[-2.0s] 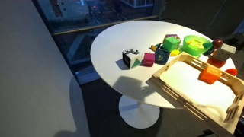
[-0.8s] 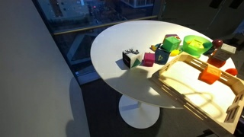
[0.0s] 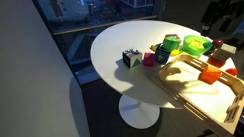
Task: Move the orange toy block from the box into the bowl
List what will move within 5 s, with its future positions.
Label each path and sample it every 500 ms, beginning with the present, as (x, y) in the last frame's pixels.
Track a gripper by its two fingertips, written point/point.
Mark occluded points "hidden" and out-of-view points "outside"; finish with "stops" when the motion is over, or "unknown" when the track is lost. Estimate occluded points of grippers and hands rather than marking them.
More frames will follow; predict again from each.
gripper: (221, 31)/(204, 36) (220, 41)/(205, 47) (221, 46)/(209, 52) (220, 46)/(209, 52) (217, 52)/(206, 59) (212, 58)/(204, 66) (212, 62)/(206, 70) (211, 64)/(206, 74) (212, 65)/(208, 75) stops

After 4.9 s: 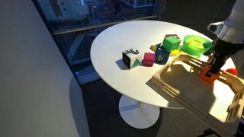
orange toy block: (210, 74) (209, 74) (209, 74) (209, 74) (209, 74) (209, 74) (209, 74) (208, 74) (208, 75) (207, 74) (204, 70)
gripper: (211, 65)/(207, 76) (210, 65)/(207, 76) (211, 63)/(208, 75) (212, 63)/(209, 75) (213, 63)/(209, 75) (213, 65)/(210, 77) (213, 65)/(209, 78) (213, 66)/(209, 79) (211, 68)/(208, 75) (211, 67)/(208, 73) (208, 67)/(207, 69)

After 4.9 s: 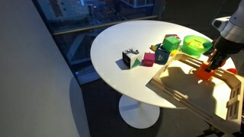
orange toy block: (205, 72) (204, 68) (201, 60) (201, 49) (201, 36) (203, 30) (204, 29) (203, 33) (199, 38) stops
gripper: (209, 67)/(207, 71) (206, 64)/(206, 65) (205, 57)/(204, 58) (203, 44)/(202, 44) (205, 30)/(204, 30) (206, 24)/(205, 25) (209, 24)/(208, 24) (213, 23)/(208, 24) (221, 26)/(207, 26) (227, 29)/(212, 31) (242, 30)/(229, 33)

